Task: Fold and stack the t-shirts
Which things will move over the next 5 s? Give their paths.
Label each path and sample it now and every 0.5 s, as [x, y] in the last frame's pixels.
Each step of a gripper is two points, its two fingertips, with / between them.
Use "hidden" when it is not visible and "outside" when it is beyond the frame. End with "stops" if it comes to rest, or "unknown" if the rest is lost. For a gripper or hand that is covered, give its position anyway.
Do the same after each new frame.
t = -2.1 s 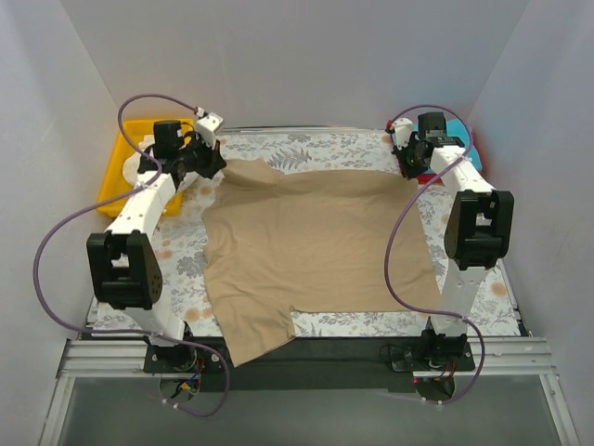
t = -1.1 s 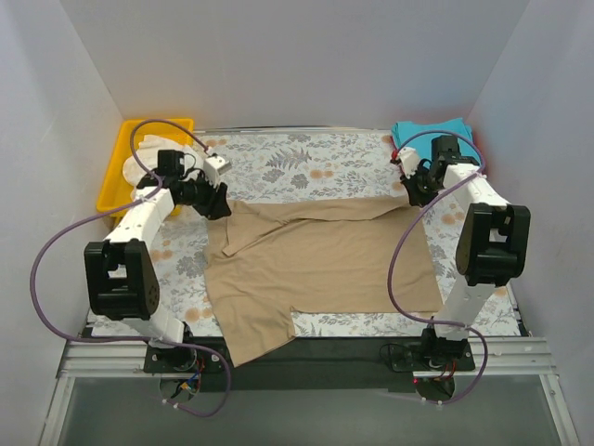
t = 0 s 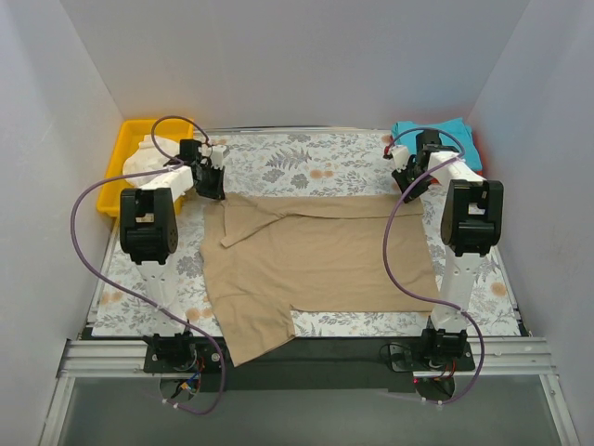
robot's left gripper: [221, 197]/[224, 198] [221, 179]/[232, 183] [258, 196]/[267, 201] [254, 202]/[264, 206] [215, 195]/[226, 197] [218, 224]/[228, 225] [216, 225]/[227, 226] [218, 231]/[227, 232] [223, 228]/[225, 228] stops
robot's right gripper: [406, 202]/[408, 200] [392, 192]/[398, 189] [390, 192]/[394, 189] [385, 194]/[388, 191] [296, 172]/[300, 168] [260, 199]/[265, 194] [259, 200]/[265, 195] [259, 200]/[260, 199] [258, 202]/[259, 201] [256, 194]/[258, 192] [255, 194]/[259, 192]

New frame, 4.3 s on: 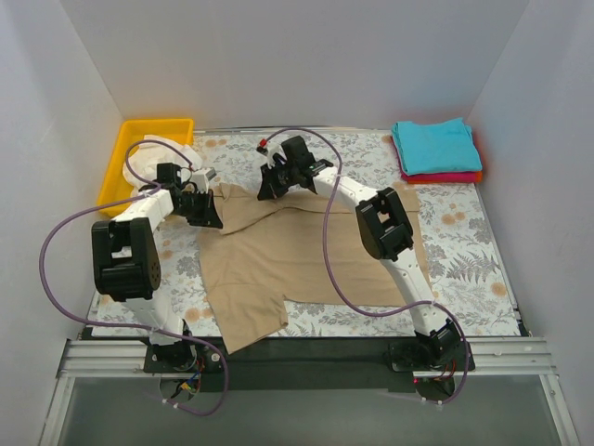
robot's left gripper: [221, 226]/[223, 226] [221, 226]/[223, 226] [221, 226]/[223, 226] [221, 227]/[223, 227] [220, 224]/[222, 224] [217, 224]/[219, 225] [217, 228]/[219, 228] [217, 235]/[220, 236] [217, 197]/[226, 198] [227, 200]/[236, 200] [236, 201]/[246, 204]
robot's right gripper: [258, 198]/[258, 197] [257, 193]/[257, 192] [256, 198]/[259, 196] [257, 198]/[258, 198] [257, 200]/[257, 200] [260, 191]/[260, 191] [264, 202]/[265, 201] [268, 212]/[269, 211] [313, 194]/[316, 191] [391, 198]/[396, 194] [410, 206]/[415, 200]

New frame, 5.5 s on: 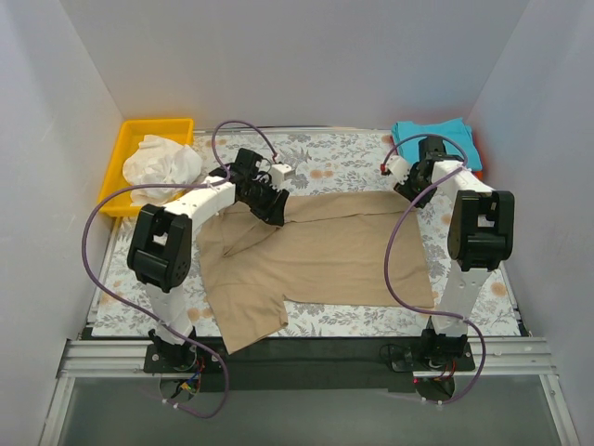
robot's left gripper: [276, 218]/[283, 224] [273, 218]/[281, 225] [272, 218]/[281, 224] [272, 218]/[280, 224] [271, 218]/[279, 224] [267, 218]/[275, 224] [270, 222]/[272, 223] [265, 217]/[266, 218] [260, 223]/[261, 225] [241, 206]/[254, 212] [234, 209]/[240, 210]
robot's right gripper: [416, 206]/[421, 199] [419, 210]/[423, 204] [416, 211]/[421, 204] [416, 208]/[419, 201] [415, 210]/[416, 207] [414, 209]/[415, 208] [416, 204]/[416, 204] [418, 202]/[418, 201] [418, 214]/[418, 214] [415, 205]/[420, 198] [394, 202]/[396, 201]

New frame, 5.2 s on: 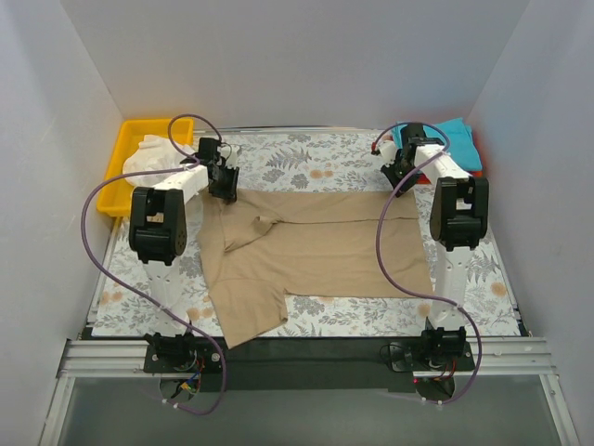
robot's left gripper: [230, 199]/[236, 200] [235, 189]/[244, 191] [255, 197]/[263, 199] [270, 231]/[274, 234] [248, 239]/[255, 251] [220, 281]/[225, 294] [216, 282]/[222, 295] [215, 282]/[221, 295] [217, 285]/[221, 294] [217, 289]/[218, 292] [215, 286]/[216, 289]
robot's right gripper: [397, 196]/[399, 194] [390, 191]/[395, 186] [392, 187]/[397, 182] [399, 192]/[404, 187] [405, 241]/[415, 226] [415, 286]/[421, 274] [413, 282]/[418, 271] [417, 284]/[421, 275] [419, 290]/[421, 287] [421, 287]/[422, 286] [426, 284]/[427, 283]

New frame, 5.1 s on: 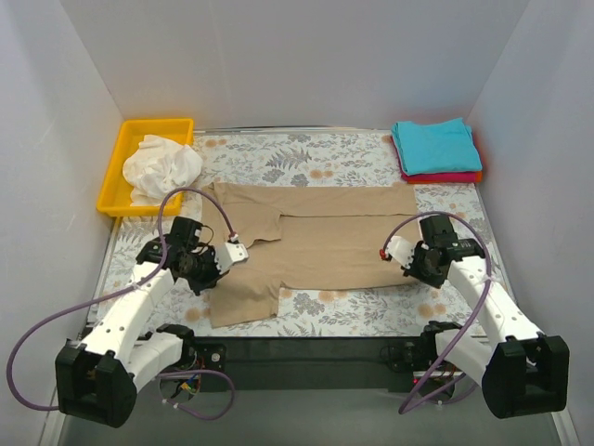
tan t-shirt: [303, 243] [308, 230] [309, 222] stops
robot's left gripper: [214, 284]/[215, 287] [217, 242]/[218, 244] [220, 216]/[221, 217] [223, 216]/[225, 217] [218, 206]/[227, 211] [252, 243]/[258, 255] [260, 252]/[265, 260] [261, 245]/[263, 247] [262, 249]/[268, 257] [261, 252]/[267, 258] [263, 247]/[265, 249]
robot's right gripper: [428, 279]/[429, 278] [428, 249]/[428, 248] [417, 224]/[417, 224] [413, 217]/[414, 217] [412, 213]/[417, 205] [400, 213]/[403, 208] [401, 221]/[404, 216] [402, 221]/[405, 217] [403, 221]/[406, 218] [403, 225]/[406, 221] [404, 227]/[407, 223]

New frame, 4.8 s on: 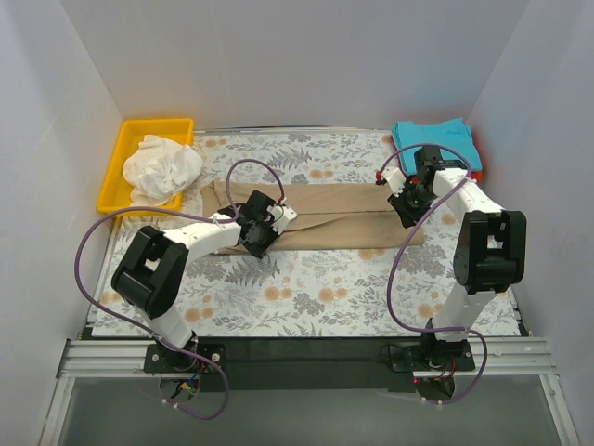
robot's left gripper: [263, 252]/[265, 254] [259, 217]/[261, 219] [257, 193]/[261, 196] [237, 191]/[244, 197] [231, 228]/[238, 234] [233, 227]/[234, 229] [231, 197]/[234, 199] [224, 182]/[234, 187] [234, 213]/[240, 215] [247, 176]/[255, 177] [245, 185]/[253, 186]
robot's right gripper: [404, 227]/[407, 223] [404, 227]/[407, 224] [403, 227]/[406, 223] [402, 228]/[405, 224] [401, 228]/[405, 224] [402, 228]/[405, 224] [402, 228]/[405, 225] [400, 229]/[402, 227] [398, 236]/[399, 235] [366, 290]/[366, 288] [376, 250]/[377, 248]

